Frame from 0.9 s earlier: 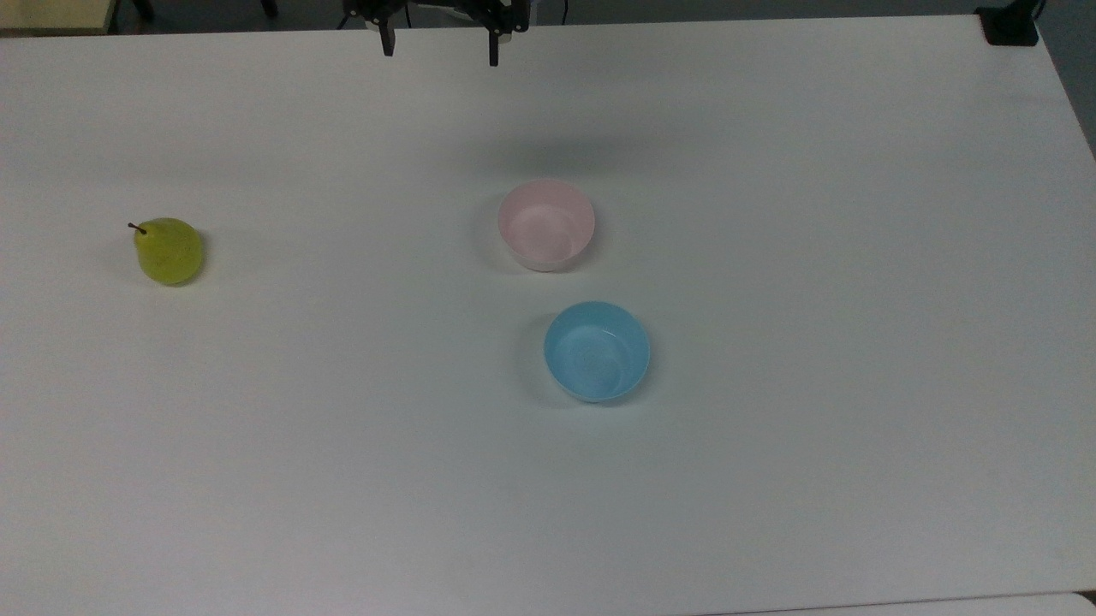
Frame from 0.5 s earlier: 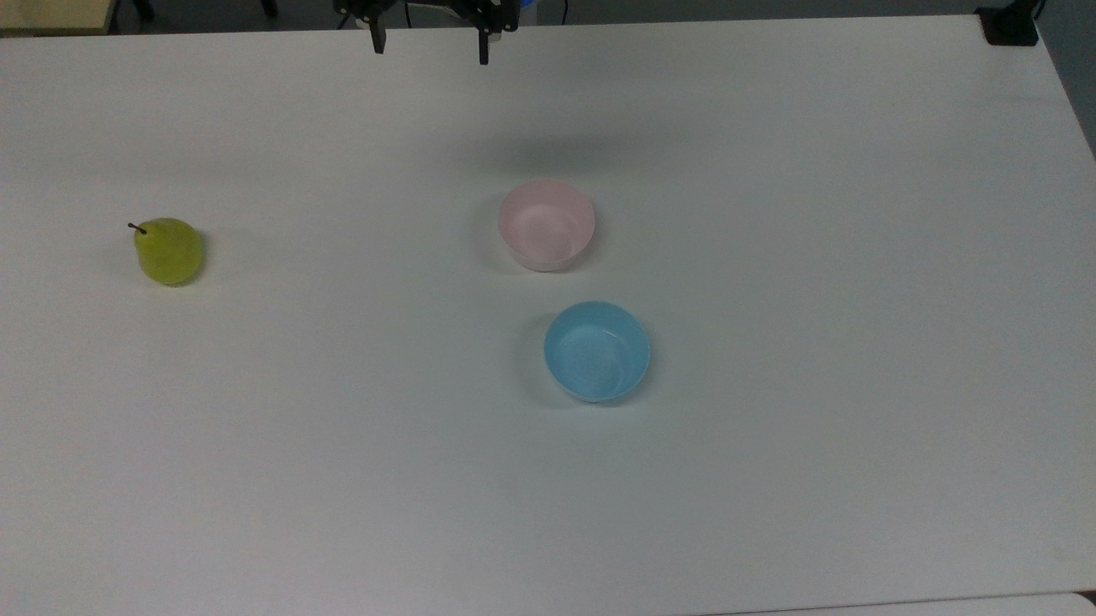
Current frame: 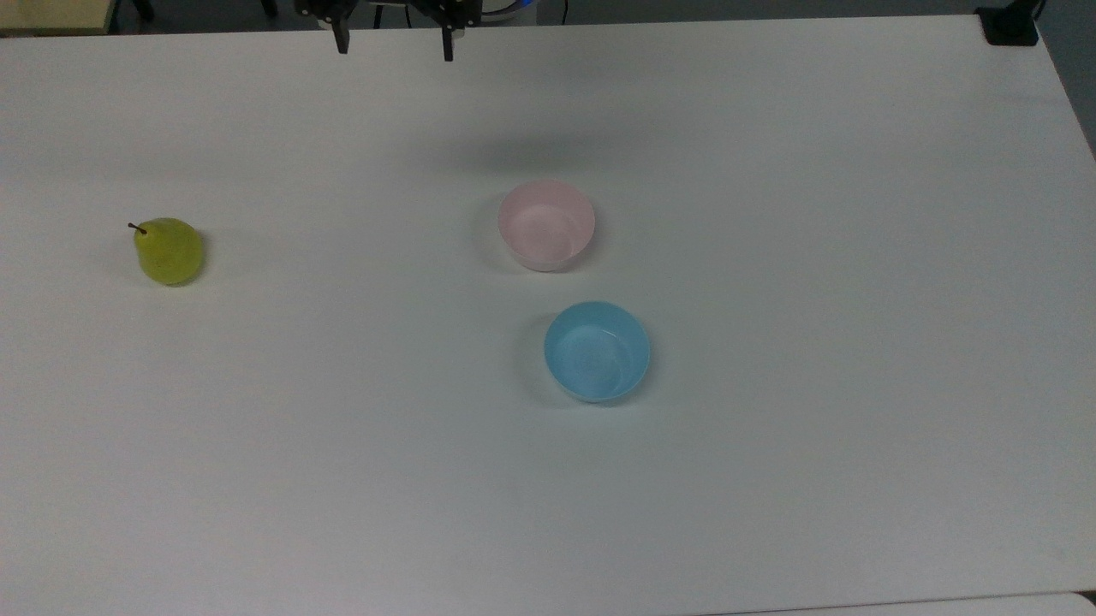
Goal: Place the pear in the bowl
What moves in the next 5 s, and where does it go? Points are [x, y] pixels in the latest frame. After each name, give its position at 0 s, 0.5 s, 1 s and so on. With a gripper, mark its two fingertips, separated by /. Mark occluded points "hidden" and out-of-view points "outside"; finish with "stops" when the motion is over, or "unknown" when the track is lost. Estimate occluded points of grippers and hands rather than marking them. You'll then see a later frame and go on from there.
green pear: [170, 252] [170, 252] [170, 252] [170, 252] [170, 252] [170, 252] [167, 251] [155, 250] [233, 240] [374, 211] [501, 204]
gripper: [348, 47]/[446, 54] [277, 45]/[375, 50] [183, 65]/[280, 73] [126, 106]/[218, 117] [98, 155]/[185, 162] [108, 211]/[188, 217] [127, 236]/[185, 240] [127, 235]/[177, 239] [177, 224]/[231, 227] [348, 197]/[400, 198] [483, 190]/[532, 189]

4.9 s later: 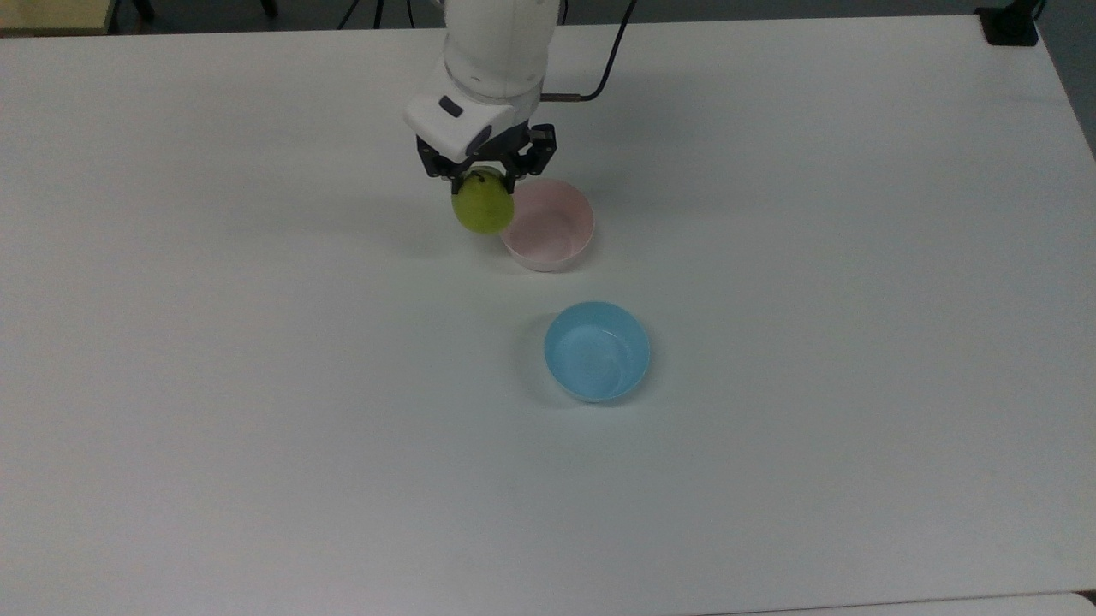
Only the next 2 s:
green pear: [483, 202] [545, 212] [546, 229] stops
gripper: [458, 187]/[508, 187] [529, 197]/[575, 194] [526, 216]/[583, 212] [512, 199]/[589, 196] [441, 98]/[532, 105]

